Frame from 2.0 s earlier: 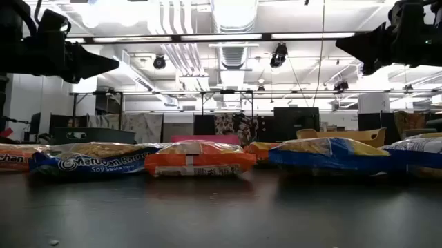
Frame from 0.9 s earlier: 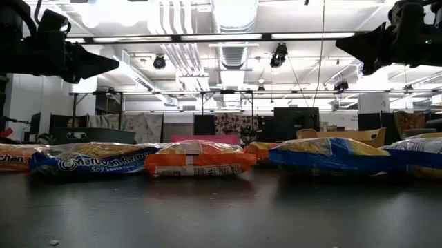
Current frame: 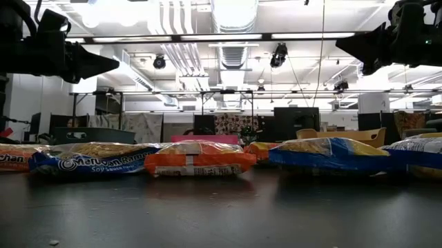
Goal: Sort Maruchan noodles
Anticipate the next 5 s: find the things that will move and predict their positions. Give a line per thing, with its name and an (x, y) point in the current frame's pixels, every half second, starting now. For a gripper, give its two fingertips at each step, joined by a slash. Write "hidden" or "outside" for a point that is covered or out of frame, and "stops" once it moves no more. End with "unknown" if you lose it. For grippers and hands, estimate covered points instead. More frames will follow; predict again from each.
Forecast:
left gripper: (119, 63)/(118, 66) (119, 63)/(118, 66) (119, 63)/(118, 66) (119, 63)/(118, 66) (119, 62)/(118, 65) (118, 56)/(118, 59) (113, 27)/(113, 33) (131, 35)/(131, 41) (160, 62)/(159, 67) (186, 89)/(183, 94) (195, 111)/(192, 115)
right gripper: (336, 42)/(336, 45) (336, 42)/(336, 45) (336, 42)/(336, 45) (336, 42)/(336, 45) (336, 42)/(336, 46) (336, 42)/(335, 47) (331, 48)/(330, 52) (328, 45)/(328, 49) (318, 31)/(318, 35) (289, 49)/(290, 54) (260, 83)/(262, 87)

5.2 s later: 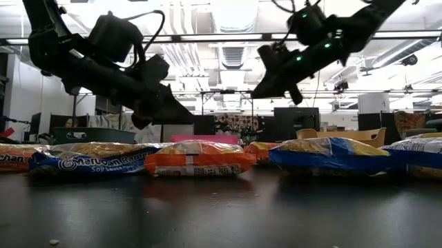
left gripper: (195, 118)/(192, 122) (202, 114)/(199, 117) (204, 112)/(202, 116) (203, 118)/(201, 121) (203, 122)/(201, 125) (202, 138)/(198, 140) (198, 148)/(194, 149) (193, 152)/(189, 152) stops
right gripper: (251, 94)/(253, 98) (226, 86)/(229, 88) (222, 74)/(224, 78) (217, 68)/(219, 72) (219, 76)/(221, 80) (228, 111)/(233, 113) (225, 130)/(236, 135) (222, 135)/(240, 144) (215, 138)/(239, 147) (209, 139)/(236, 150) (206, 139)/(229, 148)

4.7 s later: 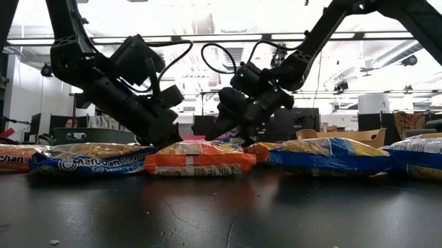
blue ramen packet: (215, 148) (215, 144) (213, 120) (218, 97) (228, 90) (216, 98) (218, 114) (222, 123) (222, 120) (223, 121) (225, 127)
left gripper: (189, 153)/(186, 154) (192, 150)/(189, 151) (190, 124)/(188, 127) (179, 102)/(177, 105) (171, 97)/(169, 100) (168, 96)/(167, 98) (166, 96)/(165, 98) stops
right gripper: (206, 139)/(233, 151) (206, 139)/(227, 146) (208, 111)/(220, 115) (215, 87)/(222, 90) (226, 81)/(230, 83) (214, 89)/(218, 90) (216, 105)/(220, 105) (220, 115)/(224, 115) (220, 111)/(224, 111) (220, 113)/(224, 113) (221, 122)/(226, 122)

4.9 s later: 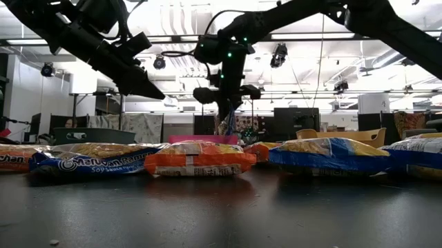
left gripper: (164, 96)/(163, 99) (164, 96)/(163, 99) (164, 97)/(163, 99) (165, 97)/(163, 99) (168, 100)/(166, 103) (171, 110)/(168, 114) (160, 134)/(162, 135) (169, 149)/(173, 148) (172, 150)/(179, 147) (173, 149)/(182, 144) (173, 148)/(185, 141)
right gripper: (221, 121)/(225, 121) (221, 128)/(229, 128) (223, 123)/(234, 122) (229, 107)/(240, 104) (235, 91)/(244, 91) (247, 75)/(252, 78) (255, 60)/(259, 64) (258, 63)/(261, 67) (260, 66)/(263, 70) (261, 68)/(264, 72) (262, 71)/(265, 74)

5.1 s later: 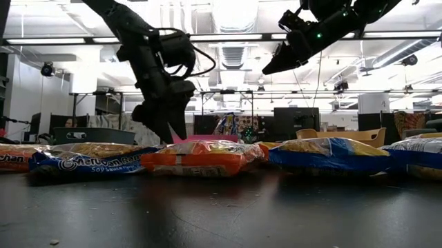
red ramen packet: hidden hidden (186, 149) (183, 130) (155, 99) (128, 105) (110, 120) (116, 133) (117, 137) hidden hidden
left gripper: (173, 147)/(185, 140) (171, 151)/(182, 144) (168, 154)/(178, 149) (180, 121)/(185, 118) (155, 87)/(158, 85) (129, 97)/(132, 96) (112, 116)/(115, 115) (119, 128)/(122, 127) (115, 135)/(121, 134) (113, 134)/(123, 132) (134, 111)/(139, 111)

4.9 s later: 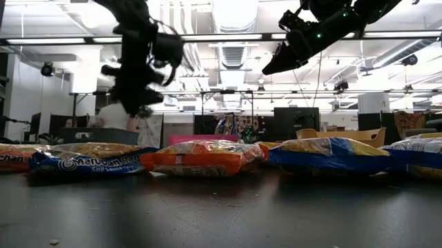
orange ramen packet: (272, 153) (272, 153) (272, 153) (272, 153) (272, 153) (272, 153) (268, 153) (257, 153) (246, 152) (239, 152) (239, 152)
left gripper: (130, 116)/(135, 116) (149, 91)/(152, 90) (169, 97)/(173, 94) (190, 103)/(194, 98) (202, 104)/(207, 99) (199, 98)/(204, 94) (195, 97)/(200, 94) (200, 109)/(204, 106) (206, 122)/(209, 119) (215, 131)/(218, 128) (221, 144)/(224, 141)
right gripper: (262, 71)/(265, 74) (262, 71)/(265, 74) (268, 70)/(271, 79) (274, 70)/(276, 83) (279, 82)/(283, 95) (284, 118)/(290, 123) (284, 143)/(288, 144) (274, 144)/(278, 146) (263, 146)/(268, 148) (256, 147)/(260, 148) (250, 132)/(262, 139)

